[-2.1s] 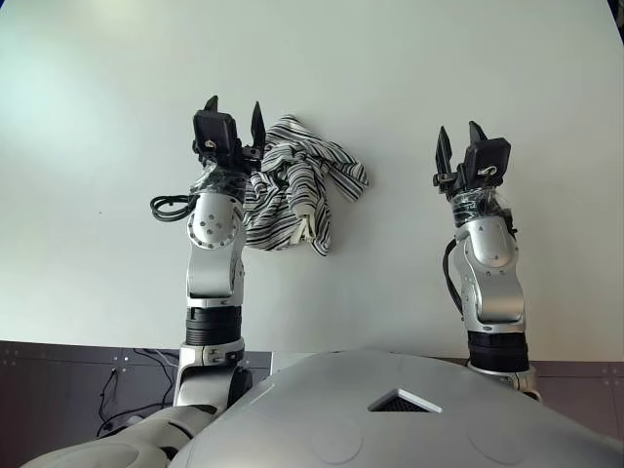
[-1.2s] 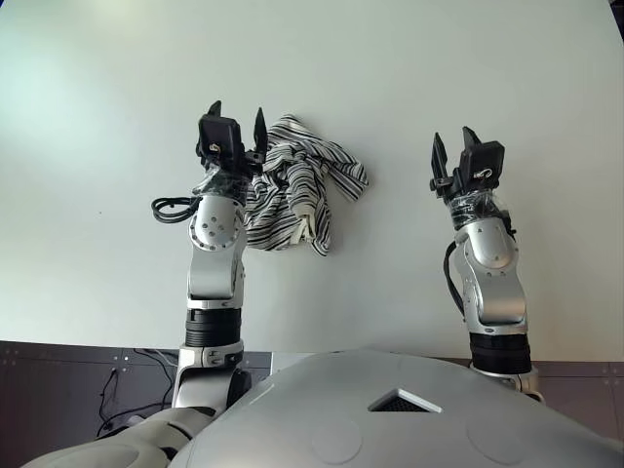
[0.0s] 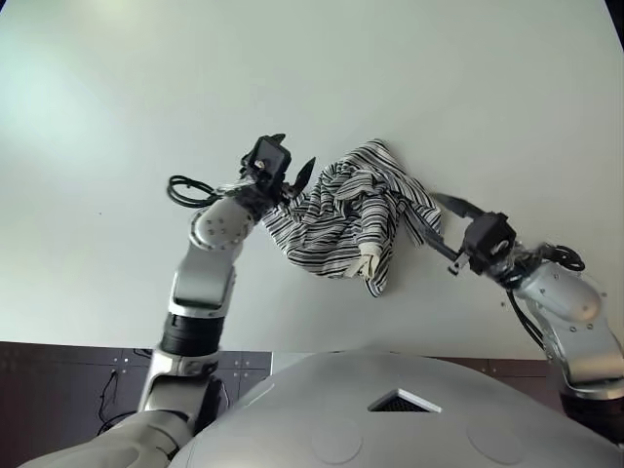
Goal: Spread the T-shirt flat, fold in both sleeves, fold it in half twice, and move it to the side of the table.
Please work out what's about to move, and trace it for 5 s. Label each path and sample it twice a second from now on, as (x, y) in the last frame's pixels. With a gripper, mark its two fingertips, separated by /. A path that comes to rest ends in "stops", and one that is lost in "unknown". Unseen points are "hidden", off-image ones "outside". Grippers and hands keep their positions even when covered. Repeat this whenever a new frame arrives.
black and white striped T-shirt: (351, 215) (350, 216) (350, 217) (349, 217) (349, 217) (349, 217) (350, 218) (353, 220) (356, 221) (351, 226) (341, 232)
left gripper: (285, 135)/(315, 157) (285, 172)/(306, 199) (285, 210)/(297, 240) (285, 248)/(288, 282) (282, 242)/(281, 272) (279, 246)/(277, 265) (277, 249)/(275, 255) (271, 231)/(269, 237) (265, 213)/(264, 219) (266, 223)/(265, 229) (270, 254)/(268, 260)
right gripper: (409, 214)/(432, 194) (411, 243)/(428, 222) (413, 272)/(424, 249) (414, 300)/(420, 277) (407, 294)/(415, 273) (404, 289)/(414, 268) (415, 277)/(424, 258) (435, 253)/(442, 239) (456, 229)/(461, 220) (440, 254)/(445, 244) (396, 310)/(402, 293)

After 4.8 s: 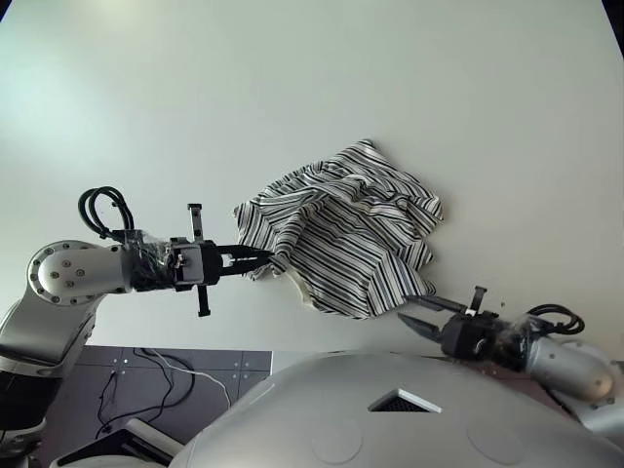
black and white striped T-shirt: (341, 232) (341, 232) (341, 232) (341, 232) (341, 232) (344, 226) (344, 224) (344, 223) (346, 219) (359, 192) (371, 170)
left gripper: (273, 254)/(271, 260) (265, 254)/(263, 260) (260, 254)/(258, 259) (259, 252)/(257, 258) (269, 259)/(267, 264) (291, 237)/(289, 242) (293, 232)/(292, 237) (290, 226)/(289, 232) (284, 203)/(284, 209) (261, 112)/(263, 121) (243, 56)/(247, 67)
right gripper: (398, 314)/(405, 297) (393, 303)/(399, 288) (388, 298)/(392, 283) (382, 302)/(385, 288) (377, 317)/(382, 301) (404, 291)/(404, 273) (392, 296)/(388, 277) (386, 296)/(379, 286) (399, 274)/(392, 263) (460, 199)/(455, 186) (505, 136)/(502, 118)

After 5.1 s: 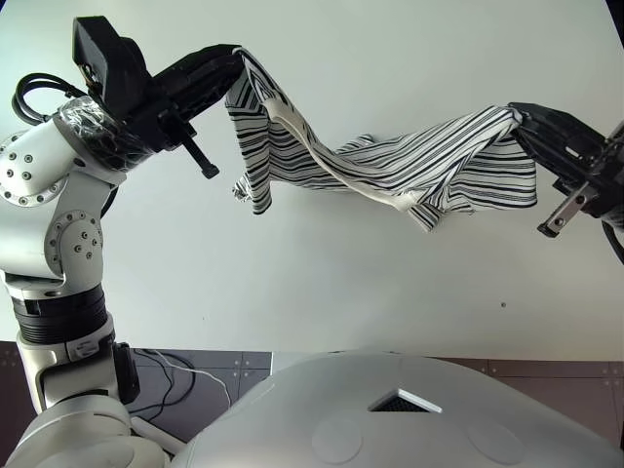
black and white striped T-shirt: (373, 166) (388, 112) (337, 141) (377, 185) (388, 193) (388, 191) (386, 198) (386, 198) (386, 198) (387, 196) (384, 162)
left gripper: (240, 48)/(244, 58) (200, 0)/(210, 0) outside (286, 93)/(290, 98) (274, 68)/(283, 77) (289, 132)/(296, 147) (264, 186)/(269, 199) (278, 249)/(281, 261) (282, 254)/(285, 267) (320, 212)/(322, 224) (325, 164)/(328, 179)
right gripper: (513, 125)/(510, 105) outside outside (497, 61)/(505, 55) (489, 69)/(505, 62) (472, 137)/(490, 122) (471, 254)/(480, 234) (489, 292)/(490, 258) (490, 293)/(496, 266) (461, 235)/(475, 212) (449, 180)/(469, 156)

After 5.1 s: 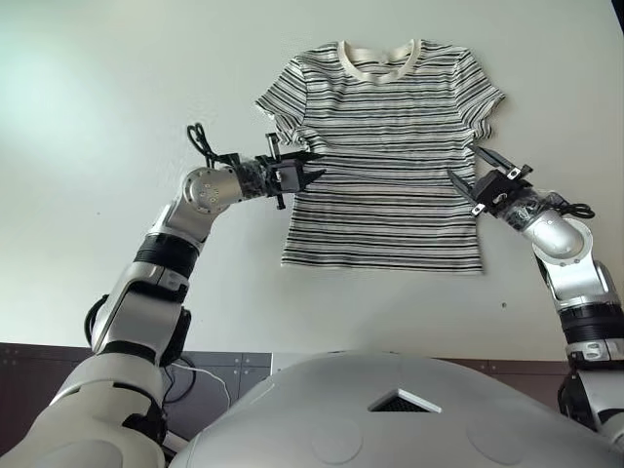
black and white striped T-shirt: (383, 154) (384, 183) (384, 205) (383, 210) (383, 212) stops
left gripper: (324, 155)/(327, 171) (304, 233)/(306, 249) (285, 236)/(285, 252) (264, 177)/(260, 195) (262, 148)/(256, 163) (268, 143)/(266, 151) (288, 137)/(286, 143) (318, 129)/(317, 134) (337, 131)/(336, 137) (319, 83)/(324, 90) (290, 43)/(303, 50)
right gripper: (448, 170)/(469, 145) (442, 249)/(456, 223) (463, 249)/(478, 225) (506, 182)/(531, 164) (517, 159)/(545, 143) (508, 162)/(535, 146) (500, 167)/(527, 152) (487, 175)/(514, 161) (473, 184)/(498, 169) (472, 192)/(498, 179) (484, 195)/(506, 185)

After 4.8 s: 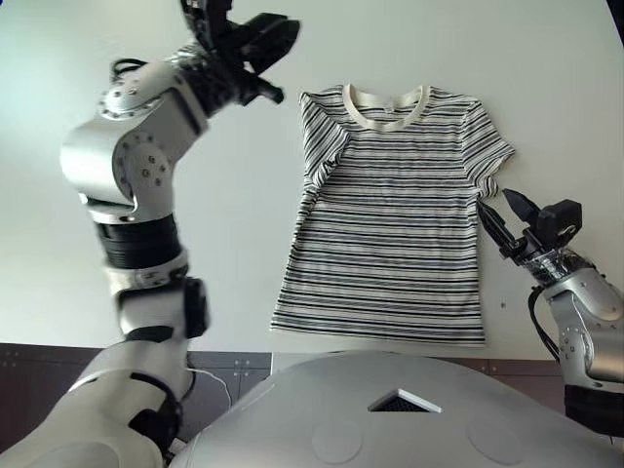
left gripper: (285, 17)/(299, 24) (299, 81)/(309, 90) (313, 146)/(319, 155) (328, 172)/(332, 184) (338, 145)/(344, 157) (339, 140)/(345, 150) (343, 140)/(351, 152) (346, 141)/(354, 153) (346, 141)/(354, 153) (325, 157)/(332, 171) (299, 176)/(306, 193)
right gripper: (478, 201)/(504, 190) (493, 187)/(509, 177) (509, 174)/(515, 163) (510, 157)/(511, 147) (505, 148)/(508, 141) (492, 139)/(496, 133) (455, 134)/(459, 128) (433, 130)/(437, 123) (416, 132)/(419, 124) (422, 158)/(426, 149) (434, 190)/(440, 179)

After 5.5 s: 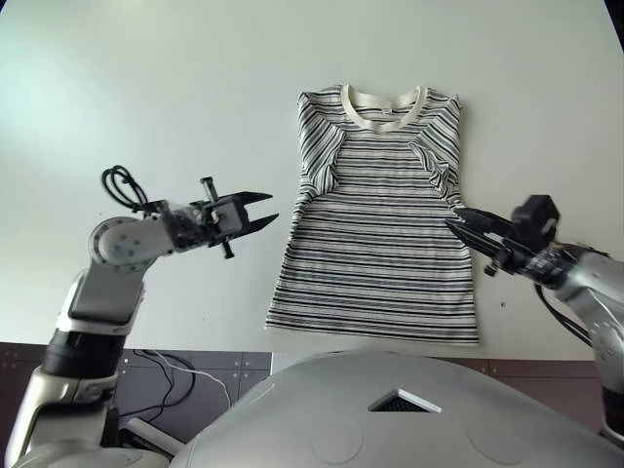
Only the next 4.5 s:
black and white striped T-shirt: (377, 218) (377, 218) (377, 218) (377, 218) (377, 218) (378, 219) (378, 219) (378, 219) (379, 227) (382, 195)
left gripper: (273, 196)/(279, 214) (255, 304)/(250, 329) (281, 303)/(275, 325) (283, 312)/(277, 333) (279, 312)/(274, 324) (277, 311)/(273, 317) (278, 308)/(274, 314) (278, 307)/(274, 313) (280, 307)/(276, 314) (279, 196)/(278, 203)
right gripper: (446, 221)/(454, 210) (474, 303)/(479, 291) (470, 294)/(475, 282) (469, 304)/(474, 291) (468, 302)/(473, 289) (468, 310)/(471, 295) (469, 333)/(466, 314) (468, 340)/(462, 325) (479, 328)/(475, 319) (485, 202)/(488, 192)

